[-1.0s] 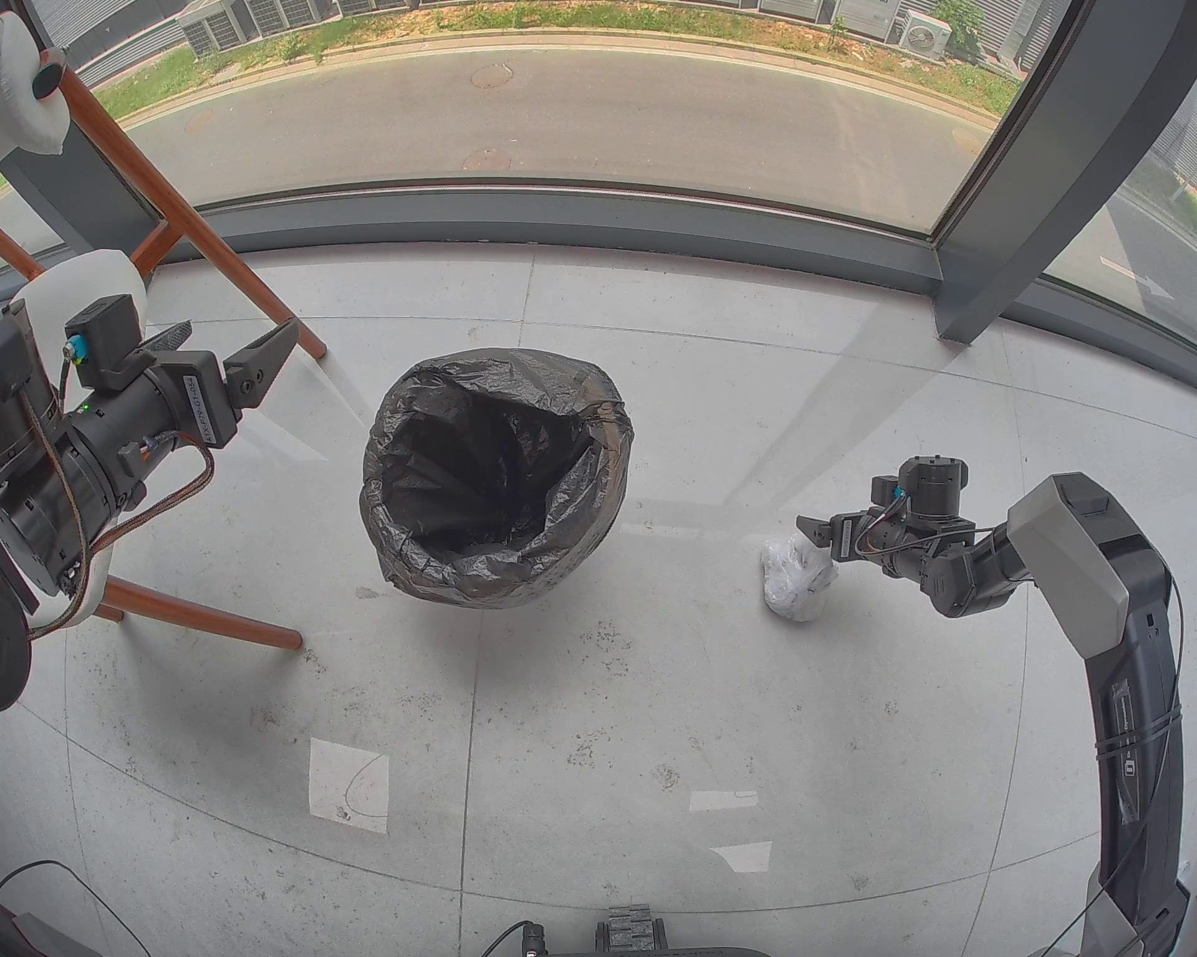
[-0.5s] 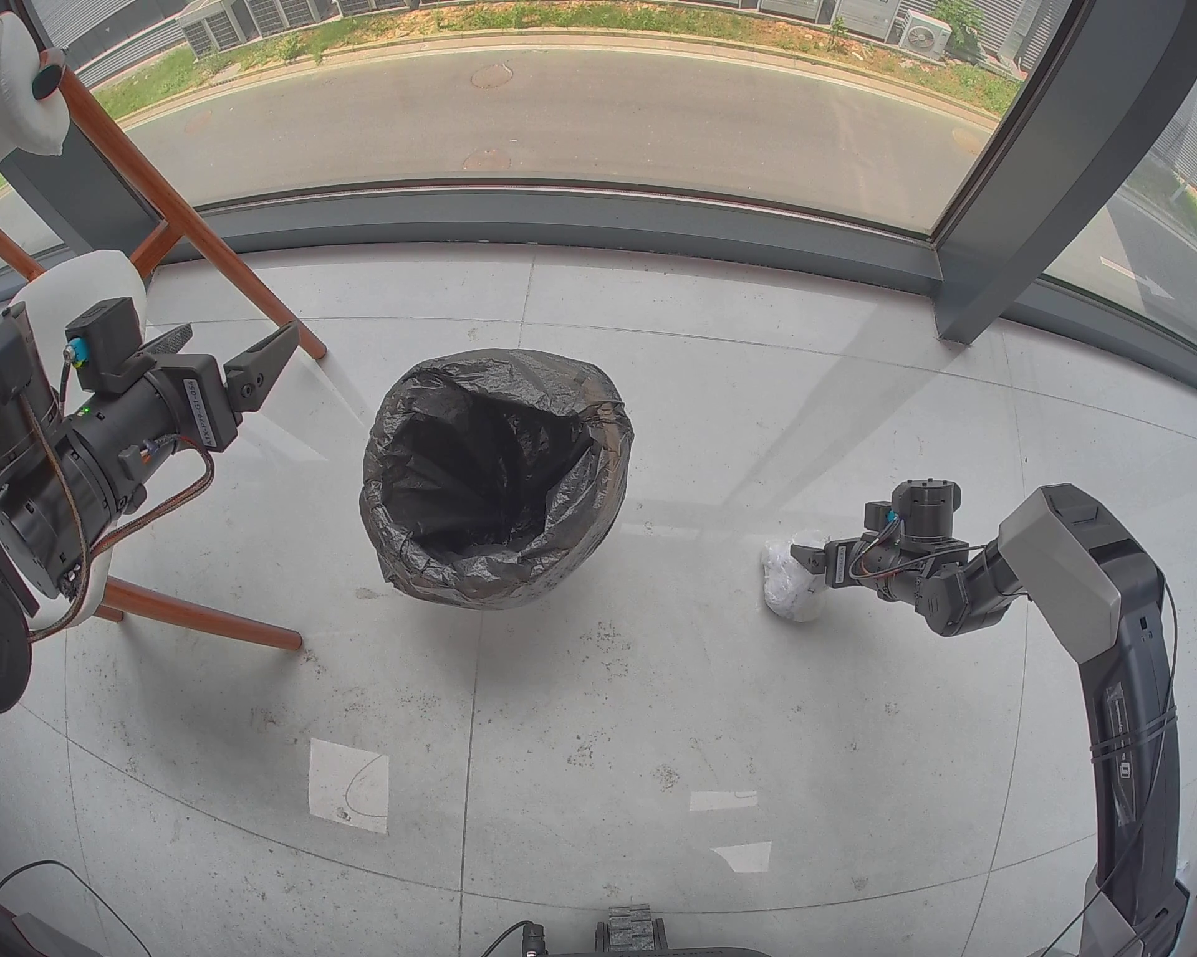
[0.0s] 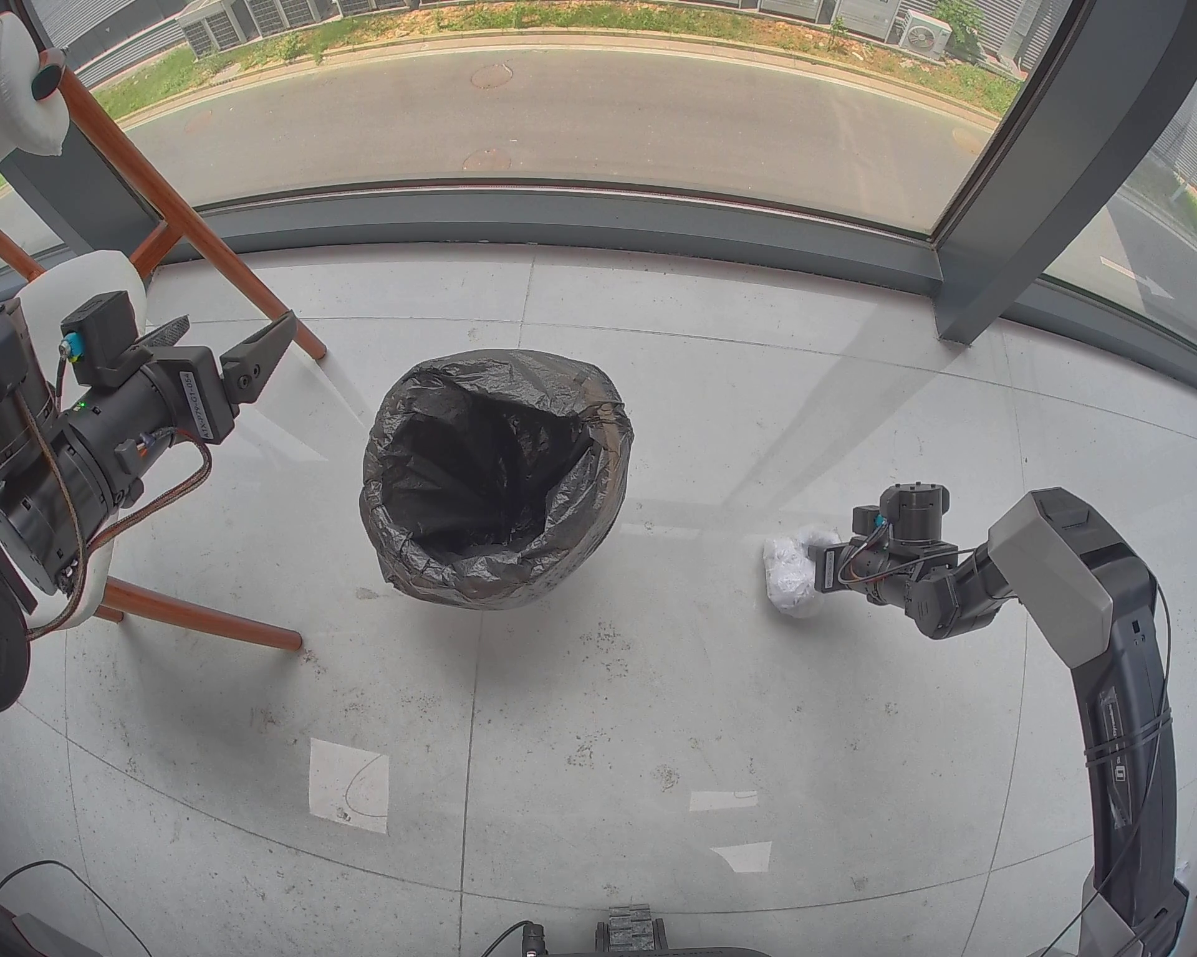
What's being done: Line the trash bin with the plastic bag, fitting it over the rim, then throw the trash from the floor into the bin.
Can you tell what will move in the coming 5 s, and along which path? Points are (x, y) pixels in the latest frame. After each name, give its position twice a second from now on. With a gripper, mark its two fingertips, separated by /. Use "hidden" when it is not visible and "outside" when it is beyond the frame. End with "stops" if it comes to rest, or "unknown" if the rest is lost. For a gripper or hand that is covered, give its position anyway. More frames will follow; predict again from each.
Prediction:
crumpled white plastic bag: (797, 574) (676, 496) (556, 419) (537, 449) (518, 480) stops
robot's left gripper: (188, 326)/(289, 322) (185, 321)/(285, 315) (181, 291)/(280, 281) (181, 289)/(281, 280) (182, 295)/(282, 285) (116, 341)/(207, 327) (42, 485)/(123, 490) (54, 669)/(138, 705) (82, 808)/(172, 860) (86, 811)/(179, 874) (90, 810)/(185, 881)
robot's right gripper: (810, 554)/(815, 554) (753, 439)/(759, 439) (576, 380)/(585, 381) (463, 280)/(553, 301) (548, 257)/(660, 296) (912, 219)/(987, 279) (1161, 475)/(1196, 489) (1153, 723)/outside (1136, 776)/(1189, 748) (1121, 796)/(1182, 761) (1121, 805)/(1187, 757)

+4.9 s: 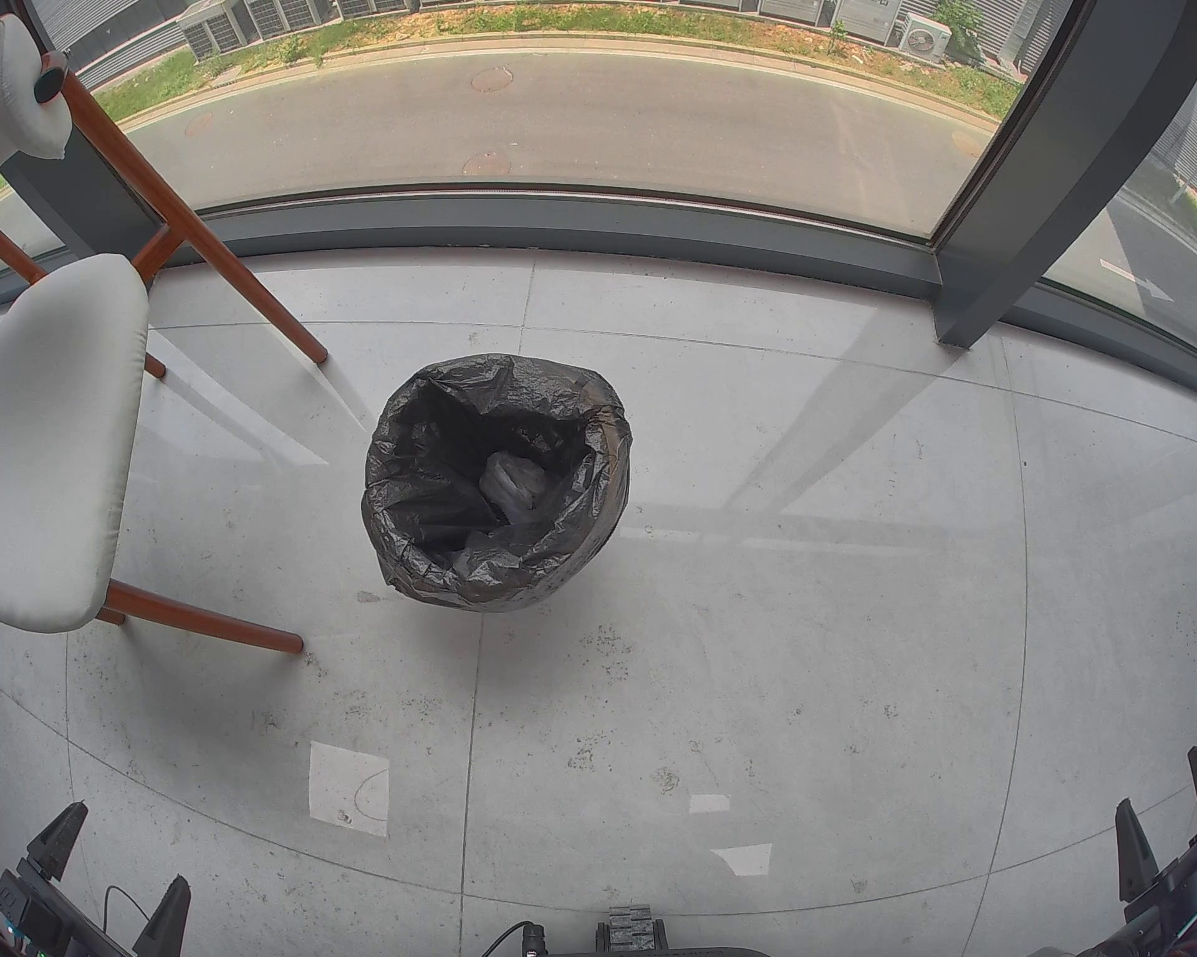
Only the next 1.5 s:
robot's left gripper: (89, 810)/(184, 880) (80, 808)/(168, 864) (65, 805)/(154, 854) (60, 806)/(146, 850)

